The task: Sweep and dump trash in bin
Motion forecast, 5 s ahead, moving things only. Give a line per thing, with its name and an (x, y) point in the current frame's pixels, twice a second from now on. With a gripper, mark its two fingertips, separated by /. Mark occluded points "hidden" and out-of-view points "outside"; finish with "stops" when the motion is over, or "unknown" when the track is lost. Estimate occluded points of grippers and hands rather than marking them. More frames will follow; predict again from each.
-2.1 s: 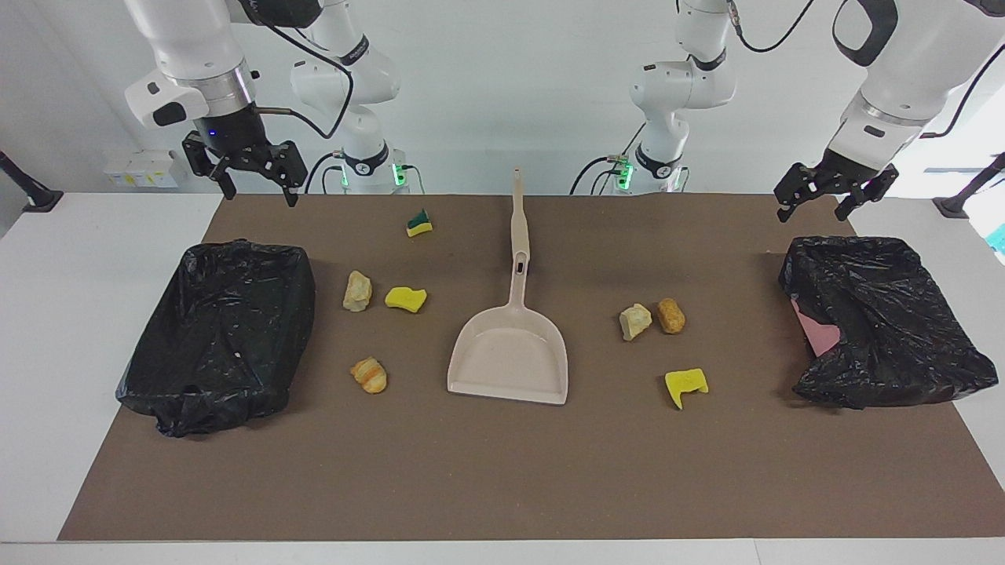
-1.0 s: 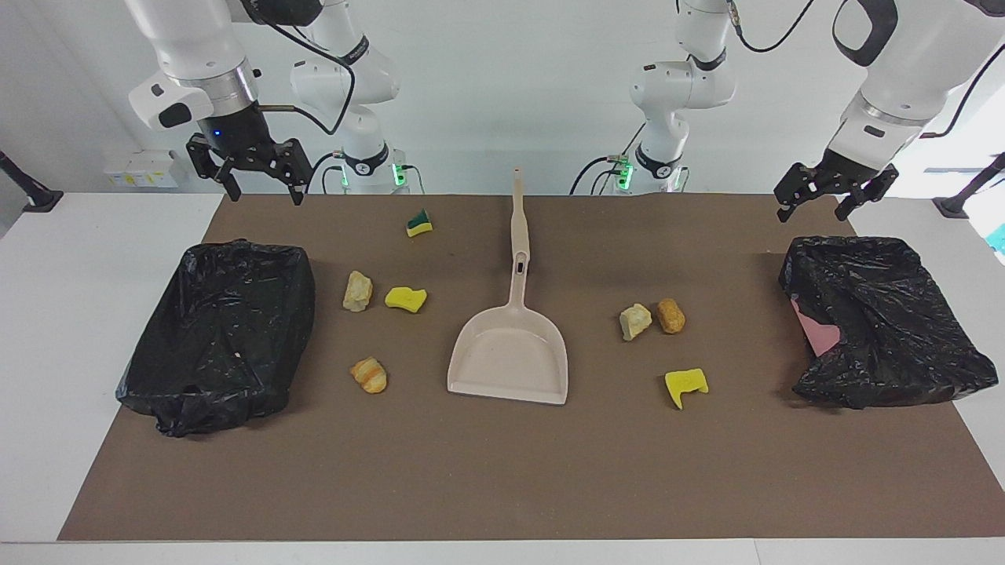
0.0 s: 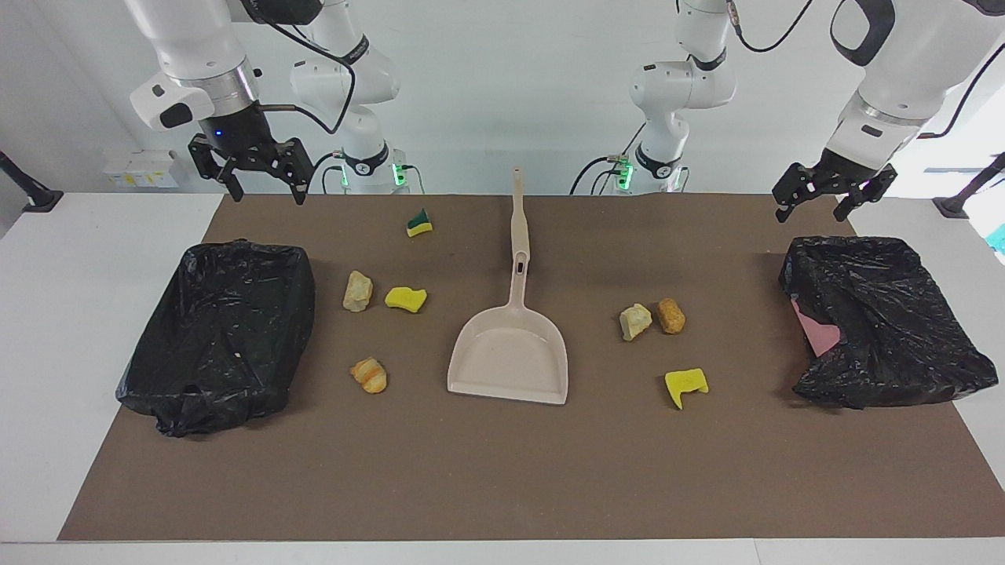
robot's left gripper: (783, 218)/(837, 216) (717, 219)/(771, 224) (611, 211)/(658, 227) (546, 194)/(587, 211) (507, 188)/(544, 200) (495, 189)/(530, 196) (486, 190)/(521, 194) (489, 194)/(520, 196) (493, 199)/(523, 201) (498, 204)/(523, 206) (508, 209)/(518, 209)
robot's right gripper: (242, 197)/(299, 201) (242, 197)/(299, 201) (242, 197)/(299, 201) (242, 197)/(299, 201) (255, 212)/(312, 214) (354, 259)/(406, 264) (452, 281)/(499, 289) (497, 297)/(539, 304) (501, 290)/(541, 296) (510, 294)/(526, 296) (505, 299)/(519, 300)

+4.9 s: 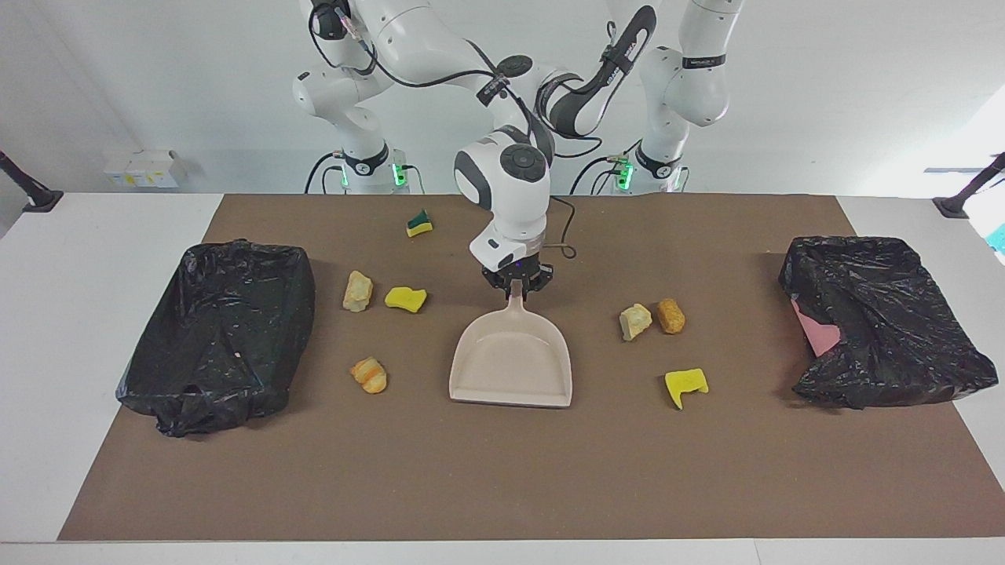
beige hand brush: hidden (535, 237) (571, 243) (620, 264) (687, 306) (638, 308) (578, 309) (534, 311) (572, 324) (650, 344) (709, 362)
pale bread piece: (634, 322) (634, 322) (634, 322) (634, 322) (634, 322) (591, 327) (550, 338) (496, 364) stops
brown bread nugget: (671, 315) (671, 315) (671, 315) (671, 315) (671, 315) (613, 312) (556, 315) (487, 336) stops
robot's left gripper: (507, 208)/(517, 208) (529, 212)/(539, 211) (576, 228)/(587, 225) (654, 256)/(666, 255) (693, 281)/(705, 281) (626, 274)/(637, 273) (558, 279)/(569, 277) (514, 282)/(525, 282) (548, 290)/(559, 290) (644, 308)/(656, 307) (708, 324)/(721, 323)
robot's right gripper: (509, 297)/(523, 298) (469, 303)/(484, 300) (447, 315)/(459, 306) (429, 332)/(435, 320) (433, 341)/(437, 328) (447, 340)/(450, 327) stops

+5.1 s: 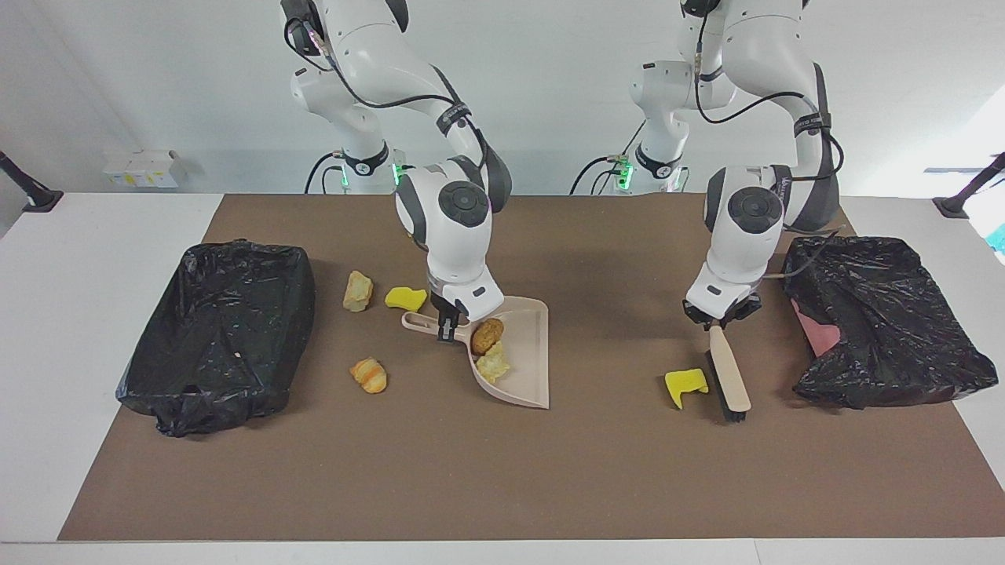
beige dustpan: (501, 345) (501, 345) (501, 345) (499, 345) (492, 345) (443, 347) (330, 316) (227, 290) (184, 290) (175, 287) (175, 281)
beige hand brush: (726, 367) (636, 352) (550, 327) (534, 316) (562, 308) (563, 281) (555, 261) (549, 248) stops
pale bread piece: (493, 363) (493, 363) (493, 363) (492, 363) (483, 363) (426, 363) (313, 333) (210, 307) (175, 309) (211, 328) (256, 356)
brown bread nugget: (487, 334) (487, 334) (487, 334) (485, 334) (479, 334) (430, 332) (318, 302) (215, 278) (179, 280) (211, 293) (261, 314)
L-shaped yellow sponge scrap: (685, 385) (607, 372) (522, 351) (512, 344) (510, 344) (462, 345) (353, 313) (254, 286) (219, 289) (237, 294) (252, 299)
robot's left gripper: (708, 328)/(720, 326) (630, 316)/(641, 317) (552, 295)/(563, 297) (525, 283)/(536, 285) (557, 272)/(567, 272) (544, 241)/(555, 240) (527, 222)/(537, 220) (524, 226)/(551, 222) (552, 242)/(590, 232) (625, 264)/(667, 259) (706, 279)/(753, 279)
robot's right gripper: (445, 340)/(447, 327) (445, 340)/(447, 327) (445, 340)/(447, 327) (443, 340)/(445, 328) (430, 338)/(433, 325) (353, 326)/(360, 312) (226, 294)/(234, 280) (122, 276)/(131, 262) (97, 274)/(104, 261) (97, 267)/(103, 252) (104, 250)/(110, 236)

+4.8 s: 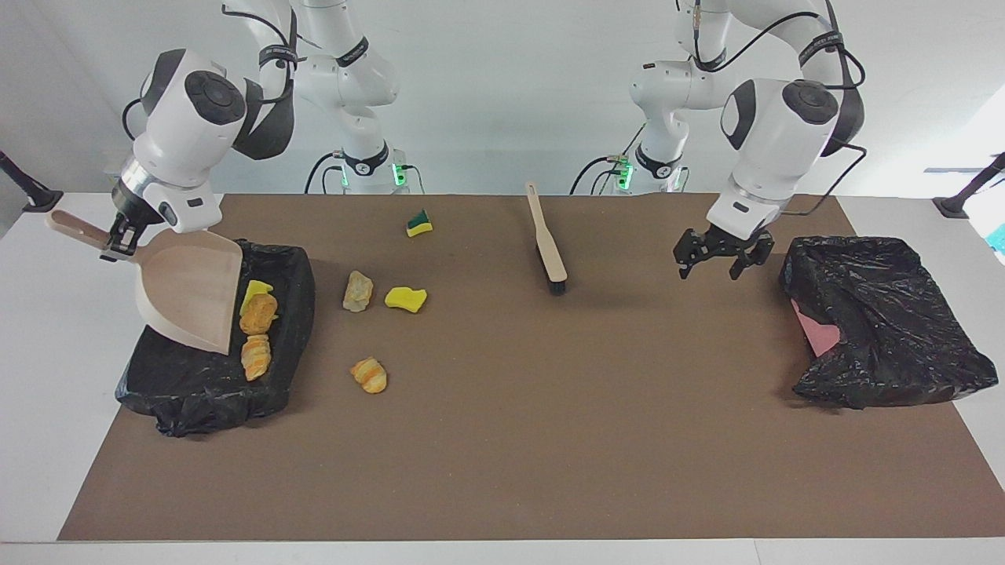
beige dustpan: (177, 284) (168, 273) (205, 284) (316, 311) (417, 356) (487, 367) (551, 377) (565, 377) stops
robot's left gripper: (684, 276)/(731, 276) (723, 272)/(773, 272) (742, 260)/(793, 261) (776, 228)/(829, 229) (770, 208)/(823, 210) (770, 203)/(824, 205) (770, 202)/(825, 207) (773, 197)/(828, 202) (774, 210)/(830, 215) stops
robot's right gripper: (107, 257)/(113, 242) (94, 239)/(100, 225) (127, 251)/(135, 239) (242, 263)/(254, 252) (366, 290)/(383, 284) (471, 305)/(487, 303) (531, 320)/(545, 318) (543, 321)/(557, 320) (548, 321)/(563, 320) (547, 303)/(582, 300) (528, 221)/(571, 217)

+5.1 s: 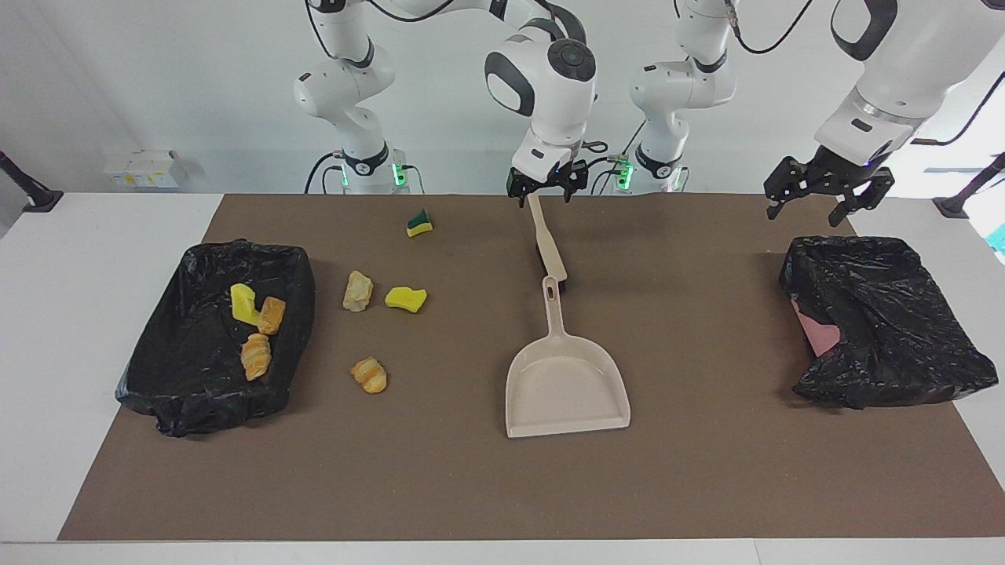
beige dustpan: (565, 375) (565, 375) (565, 375) (565, 375) (565, 375) (565, 375) (566, 377) (565, 379) (570, 363) (578, 341) (567, 300)
beige hand brush: (548, 246) (548, 246) (548, 246) (547, 245) hidden (454, 190) (432, 191) (400, 193) (405, 197) (418, 203) (433, 230)
robot's left gripper: (773, 216)/(831, 221) (757, 224)/(814, 231) (664, 264)/(715, 273) (570, 297)/(615, 301) (520, 301)/(563, 299) (525, 312)/(566, 309) (539, 315)/(553, 314) (566, 310)/(580, 312) (612, 290)/(625, 297) (642, 275)/(649, 287) (621, 273)/(624, 285)
robot's right gripper: (522, 205)/(564, 201) (506, 197)/(543, 191) (517, 210)/(543, 204) (525, 207)/(541, 204) (526, 200)/(536, 198) (469, 150)/(480, 150) (428, 145)/(439, 147) (421, 152)/(429, 157) (442, 160)/(449, 166) (457, 171)/(464, 177) (474, 199)/(482, 204)

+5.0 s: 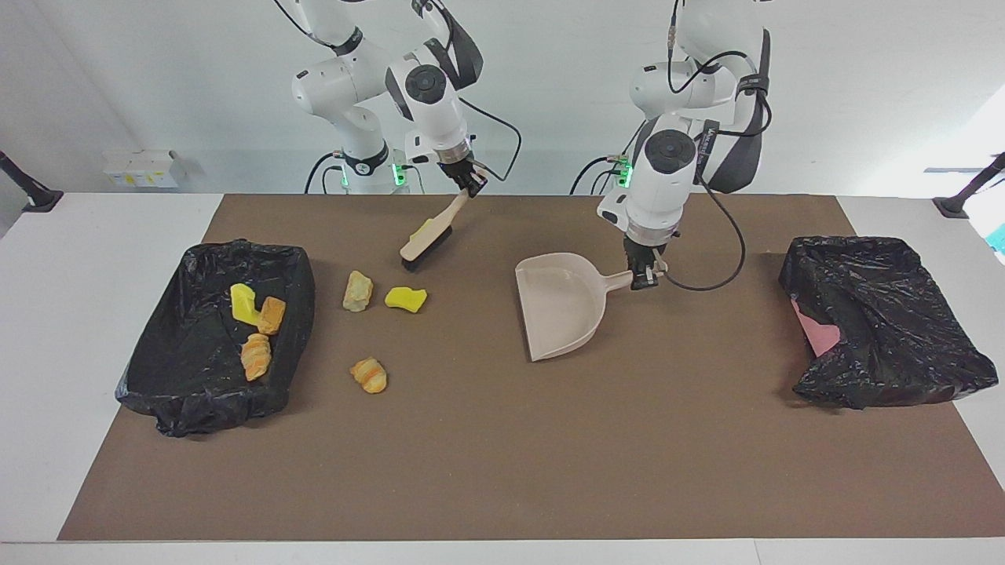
beige dustpan: (567, 300) (544, 290) (541, 290) (533, 287) (523, 282) (519, 279) (518, 280) stops
beige hand brush: (433, 229) (433, 255) (370, 261) (343, 260) (363, 267) (428, 276) (454, 271) (423, 288) (350, 345) (326, 371) (319, 375)
green and yellow sponge scrap: (424, 234) (460, 279) (460, 279) (460, 279) (463, 281) (475, 285) (493, 276) (512, 265) stops
beige stone-like lump: (358, 290) (358, 290) (358, 290) (358, 290) (376, 293) (444, 302) (481, 294) (495, 286) stops
small yellow sponge scrap: (405, 298) (405, 298) (405, 298) (405, 298) (420, 300) (476, 308) (508, 307) (517, 306) stops
robot's left gripper: (621, 273)/(625, 285) (606, 268)/(609, 279) (602, 269)/(606, 281) (592, 261)/(596, 272) (580, 254)/(585, 264) (576, 250)/(581, 259) (572, 253)/(577, 263) stops
robot's right gripper: (473, 199)/(481, 204) (468, 209)/(477, 215) (390, 215)/(400, 220) (362, 207)/(372, 212) (366, 218)/(376, 221) (432, 227)/(443, 227) (463, 209)/(474, 208) (403, 239)/(415, 238) (320, 295)/(333, 292) (298, 322)/(312, 319) (370, 309)/(382, 305)

